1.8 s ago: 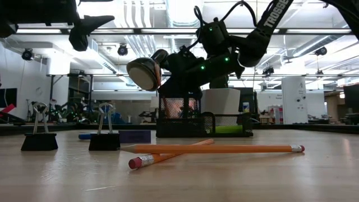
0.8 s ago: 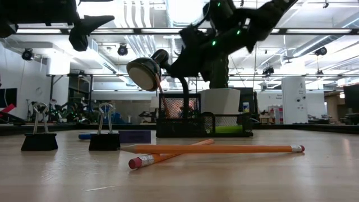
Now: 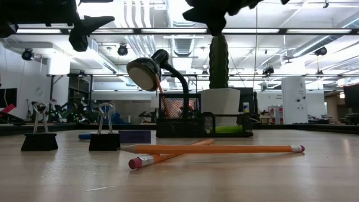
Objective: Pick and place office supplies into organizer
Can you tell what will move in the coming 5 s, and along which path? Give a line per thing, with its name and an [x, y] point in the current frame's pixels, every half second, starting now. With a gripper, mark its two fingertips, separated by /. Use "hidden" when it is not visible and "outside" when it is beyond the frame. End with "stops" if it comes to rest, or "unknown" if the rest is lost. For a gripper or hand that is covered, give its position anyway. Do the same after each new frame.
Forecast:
orange pencil: [212, 149] [212, 149] [212, 149] [212, 149] [212, 149] [212, 149] [212, 149] [212, 149] [216, 149] [223, 139] [221, 101]
robot's left gripper: [113, 16]/[112, 1] [114, 17]/[113, 2] [116, 21]/[115, 6] [116, 21]/[116, 6] [116, 9]/[114, 0] [114, 2]/[113, 0] stops
robot's right gripper: [186, 4]/[184, 16] outside/[197, 12] [232, 38]/[209, 56] [235, 37]/[215, 53] [212, 24]/[200, 44] [206, 82]/[194, 91] [208, 122]/[196, 124] [207, 158]/[197, 155] [205, 158]/[201, 157] [205, 155]/[205, 155] [184, 92]/[184, 93]

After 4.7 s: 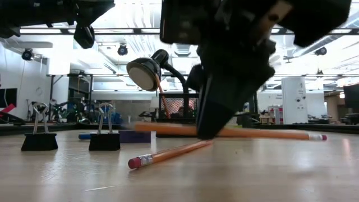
orange pencil: [225, 132] [218, 81] [210, 30] [192, 8] [168, 15] [163, 29] [166, 44] [165, 54] [156, 65] [158, 70] [162, 75]
robot's right gripper: [202, 136]/[201, 137] [176, 66]/[176, 66] [165, 10]/[165, 11] outside outside [158, 16]/[159, 16] [161, 34]/[161, 35] [160, 45]/[160, 46] [152, 55]/[152, 56] [153, 61]/[153, 61] [156, 65]/[156, 65]

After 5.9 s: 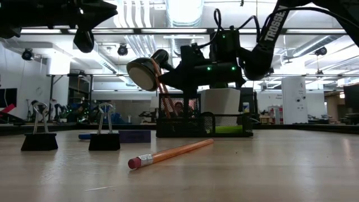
orange pencil: [164, 87] [165, 88] [165, 90] [164, 90] [164, 89] [165, 89] [166, 91] [169, 98] stops
robot's right gripper: [158, 78]/[158, 79] [160, 84]/[160, 84] [158, 83]/[158, 84] [157, 83]/[157, 83] [157, 80]/[157, 81] [158, 79]/[158, 80] [159, 85]/[159, 85] [159, 84]/[159, 86] [161, 63]/[161, 66] [175, 24]/[174, 29] [204, 23]/[203, 30]

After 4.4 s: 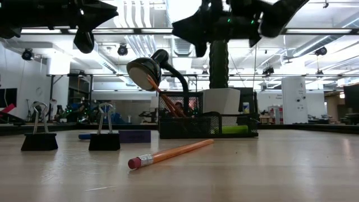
robot's right gripper: [172, 26]/[172, 30] [200, 24]/[199, 30] [236, 25]/[234, 33] [304, 43]/[301, 51] outside outside outside outside outside outside outside

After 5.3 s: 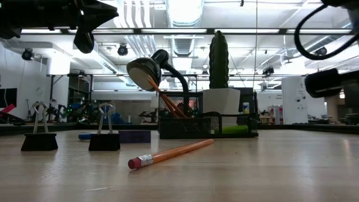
black pen: hidden hidden [284, 65] [223, 44] [204, 37] [197, 42] [188, 54] [178, 66] [179, 79] [176, 81] [174, 84]
robot's right gripper: outside outside [277, 62]/[276, 63] [210, 39]/[210, 40] [196, 30]/[196, 30] [202, 35]/[202, 36] [188, 43]/[188, 44] [177, 61]/[177, 61] [180, 78]/[180, 79] [173, 79]/[173, 80] [172, 79]/[172, 79]

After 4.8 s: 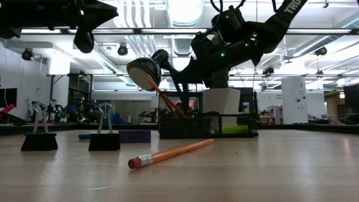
black pen: [176, 82] [172, 87] [170, 91] [173, 98] [175, 104] [176, 108] stops
robot's left gripper: [117, 11]/[117, 9] [117, 11]/[117, 10] [117, 11]/[117, 9] [117, 11]/[117, 9] [117, 11]/[117, 9] [117, 11]/[117, 9] [117, 12]/[117, 10] [118, 14]/[118, 12] [118, 14]/[118, 13] [120, 19]/[120, 17] [121, 20]/[121, 18]
robot's right gripper: [173, 80]/[173, 81] [171, 77]/[171, 77] [168, 91]/[168, 91] [168, 91]/[168, 92] [168, 90]/[169, 92] [175, 74]/[176, 77] [218, 63]/[219, 68] [292, 83]/[292, 87] outside outside outside

